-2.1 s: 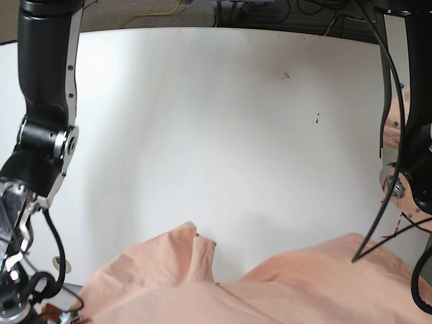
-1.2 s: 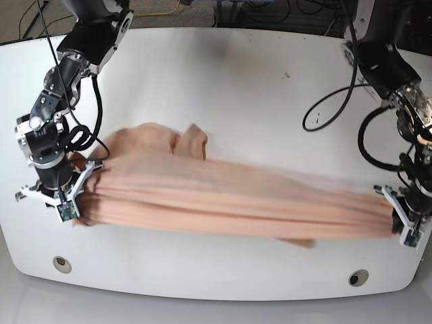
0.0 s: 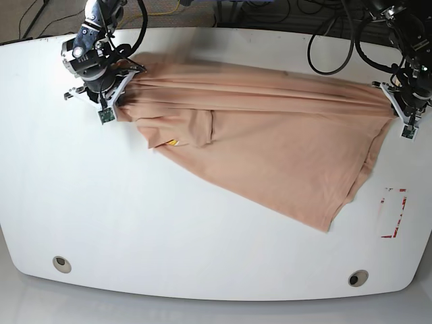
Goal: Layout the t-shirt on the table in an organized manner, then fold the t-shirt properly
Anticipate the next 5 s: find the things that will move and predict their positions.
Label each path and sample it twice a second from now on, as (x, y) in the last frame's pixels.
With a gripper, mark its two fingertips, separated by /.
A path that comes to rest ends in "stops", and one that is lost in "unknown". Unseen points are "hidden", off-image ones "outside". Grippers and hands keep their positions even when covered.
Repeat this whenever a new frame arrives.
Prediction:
peach t-shirt: (273, 128) (269, 116) (269, 116) (269, 116) (269, 116) (269, 116) (269, 116) (269, 116) (271, 116) (275, 115) (271, 116)
robot's left gripper: (388, 116)/(387, 116) (403, 117)/(381, 109) (405, 128)/(382, 120) (405, 127)/(382, 119) (404, 127)/(382, 119) (399, 129)/(377, 120) (399, 129)/(377, 120) (399, 129)/(377, 120) (400, 129)/(378, 121) (400, 129)/(377, 121) (390, 125)/(388, 124)
robot's right gripper: (103, 101)/(100, 102) (113, 88)/(86, 92) (125, 99)/(98, 102) (137, 91)/(111, 94) (112, 117)/(86, 118) (116, 112)/(93, 113) (123, 107)/(100, 109) (127, 99)/(105, 99) (127, 99)/(113, 100) (138, 99)/(134, 100) (122, 106)/(121, 107)

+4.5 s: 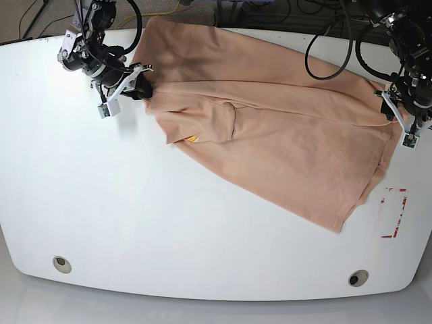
peach t-shirt: (275, 115) (271, 116) (265, 119) (256, 122) (251, 124) (251, 124) (252, 124) (253, 124) stops
robot's left gripper: (400, 129)/(377, 121) (390, 125)/(388, 124) (389, 126)/(389, 126) (395, 132)/(387, 129) (395, 121)/(369, 115) (378, 105)/(353, 99) (364, 94)/(340, 87) (354, 90)/(347, 87) (356, 94)/(355, 93) (367, 101)/(365, 100) (375, 103)/(355, 95)
robot's right gripper: (138, 99)/(134, 100) (122, 106)/(121, 107) (116, 117)/(115, 117) (89, 138)/(88, 138) (91, 138)/(90, 138) (94, 136)/(94, 136) stops

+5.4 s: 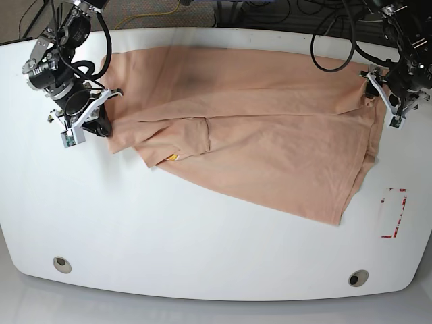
peach t-shirt: (257, 124) (257, 124) (257, 124) (257, 124) (242, 144) (226, 160) (217, 205) (221, 257) (233, 296) (189, 265) (145, 234)
robot's left gripper: (374, 101)/(355, 93) (369, 90)/(350, 84) (360, 88)/(360, 88) (370, 104)/(369, 103) (380, 163)/(379, 163) (391, 213)/(390, 213) (390, 285)/(389, 285) outside outside outside outside
robot's right gripper: (95, 136)/(94, 136) (95, 136)/(94, 136) (95, 136)/(94, 136) (94, 139)/(93, 139) (74, 176)/(74, 176) (61, 193)/(60, 194) (41, 247)/(40, 247) (20, 311)/(19, 311) outside outside outside

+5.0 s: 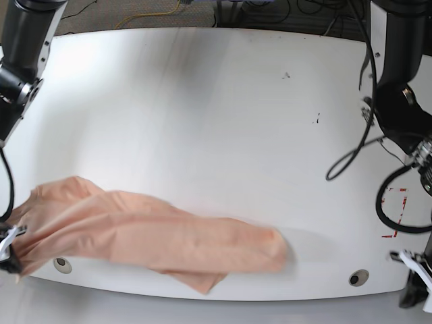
peach t-shirt: (145, 234) (147, 226) (138, 217) (139, 210) (139, 204) stops
robot's left gripper: outside (361, 220)/(361, 220) (340, 188)/(340, 187) (332, 194)/(332, 194) (333, 194)/(332, 194) (333, 193)/(332, 193) (339, 193)/(338, 193) (322, 195)/(306, 186) (250, 210)/(224, 195) (229, 218)/(203, 208) (227, 223)/(201, 216)
robot's right gripper: outside (56, 181)/(56, 181) (87, 149)/(86, 149) (100, 121)/(100, 121) (114, 97)/(94, 104) (114, 115)/(81, 126) (128, 177)/(96, 185) (104, 173)/(74, 179) (98, 157)/(68, 161) (99, 153)/(68, 158) (100, 147)/(69, 153)

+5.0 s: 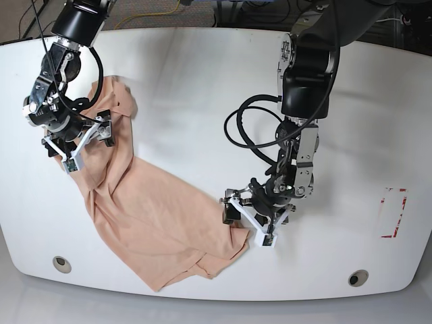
peach t-shirt: (139, 202) (139, 202) (139, 202) (139, 202) (140, 202) (170, 186) (203, 162) (223, 144) stops
robot's left gripper: (227, 223)/(201, 216) (221, 219)/(199, 209) (287, 206)/(285, 206) (343, 190)/(340, 188) (369, 175)/(365, 174) (372, 175)/(368, 174) (373, 176)/(369, 175) (368, 176)/(365, 175) (360, 180)/(347, 175) (372, 166)/(344, 159) (349, 143)/(324, 137)
robot's right gripper: (100, 147)/(69, 153) (110, 182)/(76, 189) (143, 207)/(111, 214) (173, 208)/(146, 210) (188, 205)/(163, 205) (228, 174)/(201, 181) (258, 126)/(231, 144) (270, 103)/(244, 125) (257, 121)/(229, 145) (242, 134)/(212, 158) (238, 124)/(208, 149)

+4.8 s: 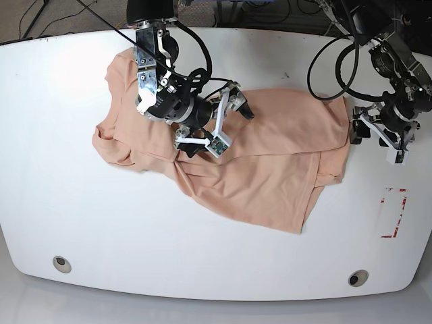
robot's left gripper: (362, 150)/(336, 146) (335, 146)/(310, 138) (333, 143)/(308, 135) (336, 139)/(311, 130) (322, 136)/(299, 127) (313, 133)/(302, 129) (304, 132)/(304, 132) (307, 138)/(306, 137) (311, 140)/(310, 140) stops
robot's right gripper: (237, 128)/(207, 152) (238, 121)/(208, 145) (238, 121)/(208, 145) (237, 124)/(207, 148) (234, 126)/(203, 150) (216, 132)/(184, 153) (181, 142)/(146, 157) (148, 135)/(112, 144) (126, 124)/(91, 127) (124, 93)/(91, 94) (139, 95)/(107, 98)

